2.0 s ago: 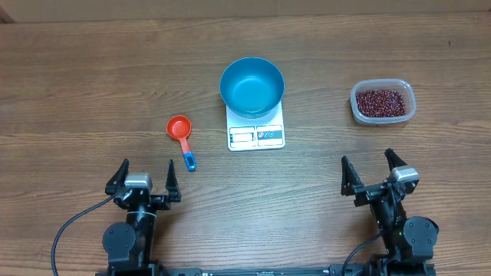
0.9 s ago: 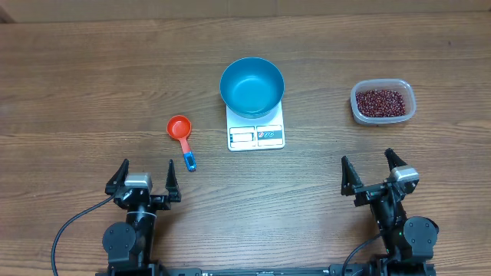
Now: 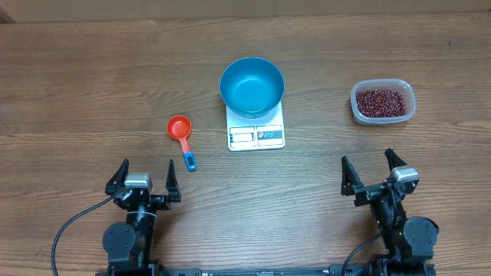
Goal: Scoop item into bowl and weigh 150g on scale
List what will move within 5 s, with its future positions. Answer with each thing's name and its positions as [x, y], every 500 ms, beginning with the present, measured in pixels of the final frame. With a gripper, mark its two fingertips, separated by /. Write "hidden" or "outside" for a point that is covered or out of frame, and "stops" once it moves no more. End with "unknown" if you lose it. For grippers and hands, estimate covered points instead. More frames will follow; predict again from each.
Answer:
robot's left gripper: [129, 161]/[170, 162] [129, 161]/[170, 162] [129, 161]/[170, 162] [129, 161]/[170, 162] [133, 164]/[174, 165] [132, 175]/[173, 175] [127, 180]/[170, 180] [126, 169]/[168, 168] [128, 164]/[170, 160] [129, 155]/[170, 151] [132, 139]/[171, 134]

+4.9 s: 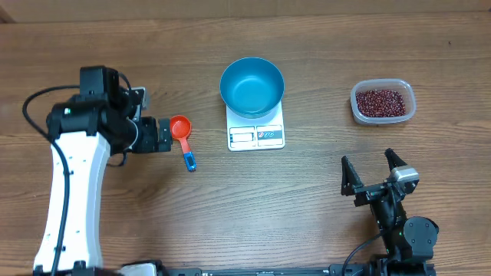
robot's left gripper: [132, 143]/[171, 138] [135, 132]/[173, 127] [139, 128]/[175, 124] [140, 120]/[173, 117] [141, 122]/[171, 119] [138, 123]/[174, 119] [146, 122]/[164, 120] [137, 125]/[174, 121] [136, 127]/[172, 123] [142, 124]/[179, 123] [150, 130]/[185, 128]

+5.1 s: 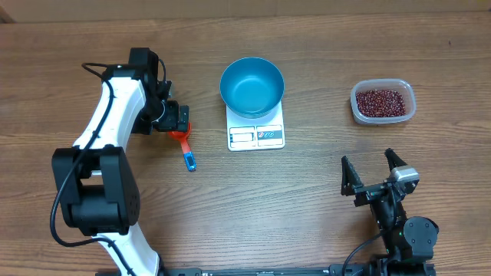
robot's left gripper: [151, 130]/[186, 129] [150, 132]/[185, 131] [145, 132]/[180, 130] [147, 137]/[181, 135] [148, 133]/[181, 131] [149, 132]/[180, 130] [152, 131]/[177, 129] [156, 131]/[173, 130] [161, 130]/[170, 130] [164, 129]/[167, 129] [168, 129]/[168, 129]

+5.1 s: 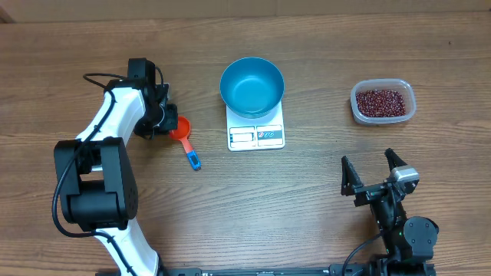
red measuring scoop with blue handle tip: [183, 139] [182, 137] [178, 134] [187, 143] [201, 149] [212, 151] [218, 150] [223, 144] [228, 136] [253, 134] [268, 136]
robot's left gripper: [169, 129]/[169, 129] [170, 137]/[171, 137] [156, 125]/[156, 124] [159, 149]/[159, 149] [177, 153]/[177, 153] [196, 159]/[196, 159] [195, 160]/[195, 160] [192, 158]/[192, 158] [199, 144]/[199, 144] [232, 142]/[233, 142] [245, 149]/[245, 149]
robot's right gripper: [346, 158]/[385, 150] [346, 158]/[385, 150] [346, 158]/[385, 150] [346, 158]/[385, 150] [346, 158]/[385, 150] [337, 162]/[366, 153] [339, 162]/[366, 154] [326, 139]/[347, 141] [305, 137]/[310, 144] [298, 141]/[303, 146] [296, 142]/[301, 147]

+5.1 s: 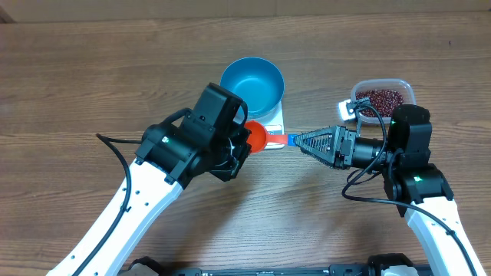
red measuring scoop with blue handle tip: [270, 137] [273, 138] [275, 138] [278, 138] [280, 137] [281, 137] [283, 135] [286, 136] [289, 136] stops
robot's left gripper: [247, 150]/[247, 150] [253, 156]/[253, 156] [253, 155]/[253, 155] [257, 151]/[257, 151] [258, 152]/[259, 152] [259, 151]/[259, 151] [261, 149]/[261, 149] [263, 150]/[263, 150] [268, 150]/[268, 149] stops
robot's right gripper: [296, 141]/[301, 146] [296, 140]/[302, 144] [296, 142]/[300, 145] [295, 142]/[298, 145] [295, 136]/[300, 140] [297, 132]/[302, 136] [296, 132]/[301, 136] stops

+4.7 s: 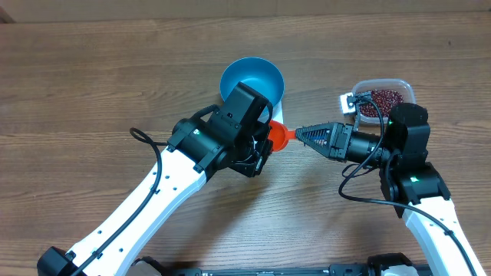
red measuring scoop with blue handle tip: [291, 136] [290, 137] [290, 136] [290, 136] [290, 136] [295, 139] [303, 143] [327, 142] [341, 145] [354, 146] [353, 146]
robot's left gripper: [269, 150]/[269, 149] [268, 151]/[268, 151] [267, 151]/[267, 151] [267, 151]/[267, 150] [259, 171]/[275, 131] [241, 176]/[270, 144] [222, 174]/[263, 162] [233, 161]/[233, 161] [228, 147]/[228, 147] [244, 147]/[245, 147] [256, 150]/[256, 150]
robot's right gripper: [297, 134]/[298, 134] [297, 133]/[299, 135] [298, 133]/[299, 134] [298, 134]/[298, 134] [298, 136]/[298, 136] [303, 139]/[303, 139] [309, 142]/[309, 142] [332, 140]/[332, 140] [342, 144]/[342, 144] [357, 144]/[357, 144] [357, 144]/[357, 144]

